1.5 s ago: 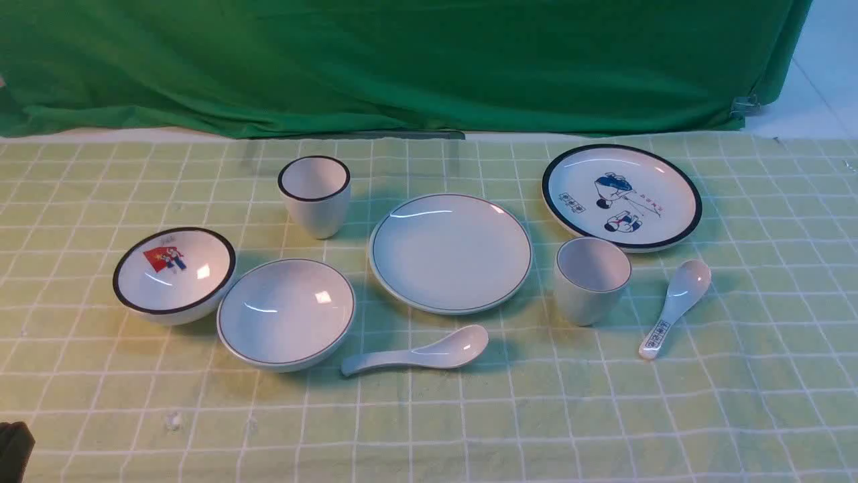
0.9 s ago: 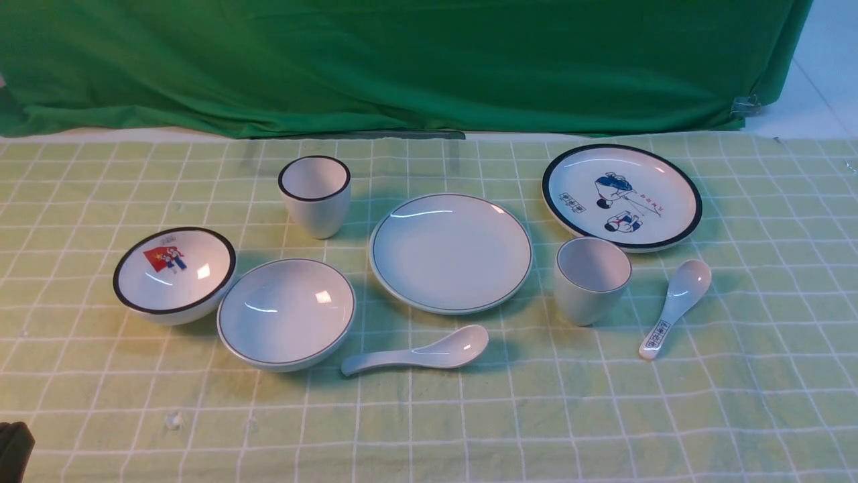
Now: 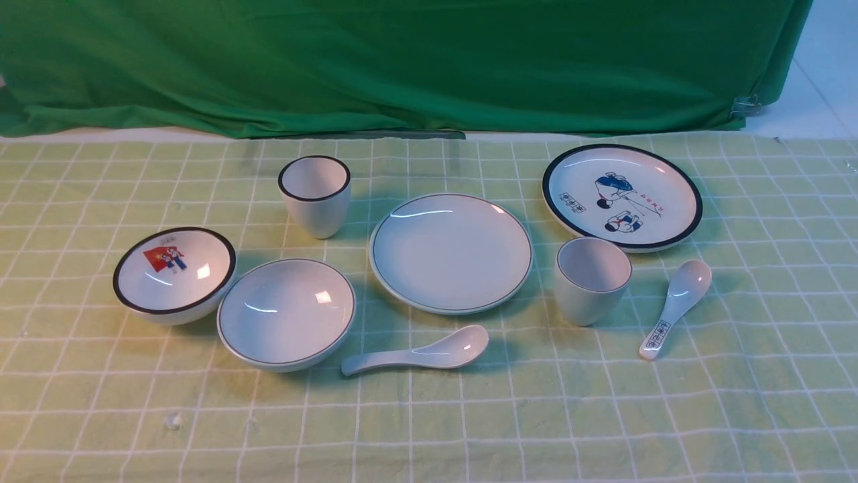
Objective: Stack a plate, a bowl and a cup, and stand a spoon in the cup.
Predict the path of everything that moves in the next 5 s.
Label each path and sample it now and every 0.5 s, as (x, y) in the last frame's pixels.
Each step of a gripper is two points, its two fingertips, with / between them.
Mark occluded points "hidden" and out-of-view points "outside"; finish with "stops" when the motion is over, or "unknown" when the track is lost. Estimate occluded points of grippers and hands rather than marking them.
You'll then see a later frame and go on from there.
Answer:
plain white bowl: (286, 315) (286, 315) (286, 315) (286, 315) (286, 315) (286, 315) (296, 314) (326, 268) (365, 196) (426, 228) (455, 240)
robot's left gripper: outside outside outside (228, 205)/(229, 205) (169, 343)/(171, 343) (208, 332)/(250, 327) (226, 355)/(265, 349) (248, 305)/(252, 304) (355, 191)/(358, 191) (399, 217)/(403, 217) (400, 230)/(409, 230)
robot's right gripper: outside outside outside (772, 401)/(776, 399) (665, 460)/(668, 457) (659, 456)/(664, 452) (654, 447)/(660, 442) (652, 448)/(661, 442) (649, 445)/(660, 437) stops

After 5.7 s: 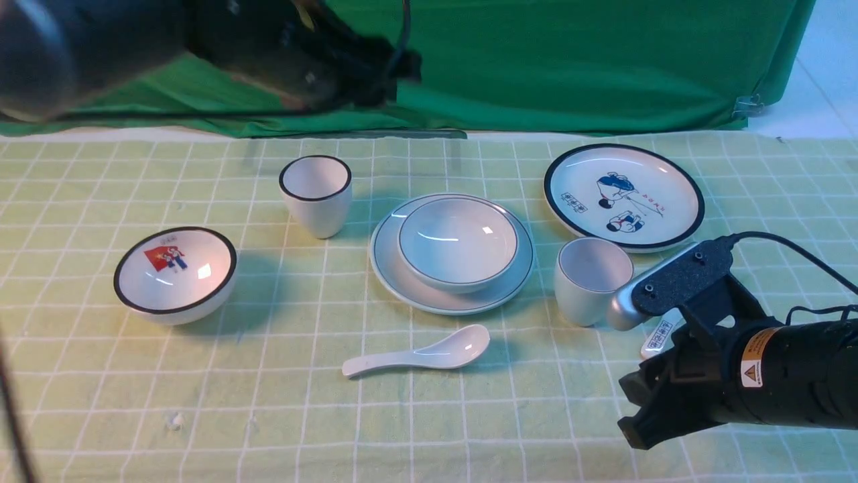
plain white cup: (591, 280) (591, 280) (591, 281) (557, 244) (486, 224) (459, 233) (457, 231) (457, 231) hidden (457, 231) (457, 231)
plain white spoon: (420, 352) (420, 352) (420, 352) (420, 352) (420, 352) (420, 352) (420, 352) (420, 350) (395, 323) (363, 245) (432, 141)
robot's left gripper: (342, 88)/(380, 87) (191, 135)/(194, 135) (116, 399)/(119, 400) (152, 357)/(154, 358) (156, 350)/(158, 350) stops
robot's right gripper: (641, 441)/(661, 428) (628, 387)/(679, 364) (605, 303)/(656, 291) (597, 301)/(604, 299) (487, 244)/(495, 241) (468, 266)/(500, 254) (405, 328)/(422, 288) (393, 426)/(398, 383) (373, 401)/(376, 386) (296, 200)/(309, 186) (424, 124)/(441, 122)

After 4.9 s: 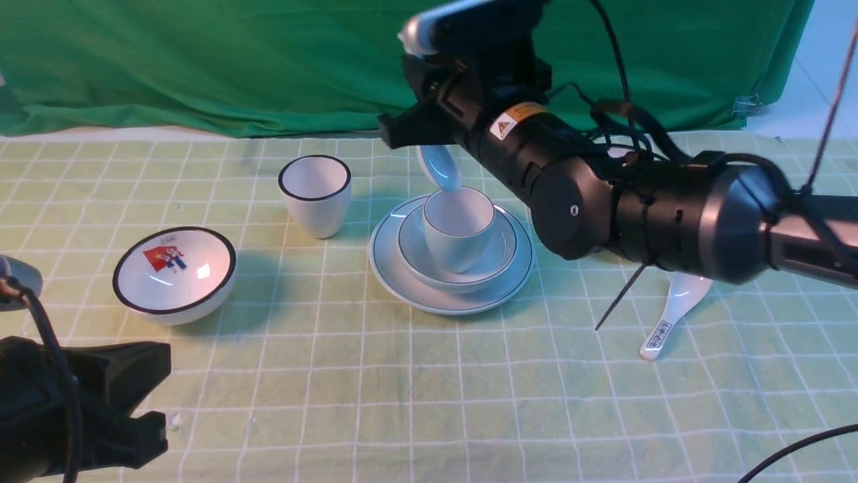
plain white spoon: (430, 134) (440, 169) (443, 184) stops
robot's left gripper: (159, 355)/(162, 355) (159, 359)/(161, 360) (161, 358)/(163, 359) (162, 348)/(164, 349) (162, 348)/(164, 349) (162, 347)/(164, 348) (163, 335)/(165, 335) (163, 333)/(165, 333) (163, 332)/(166, 333) (34, 363)/(37, 364) (36, 440)/(39, 440)
robot's right gripper: (412, 117)/(429, 114) (424, 169)/(441, 167) (437, 150)/(463, 142) (719, 189)/(722, 186) outside (788, 470)/(790, 469) outside outside outside stops

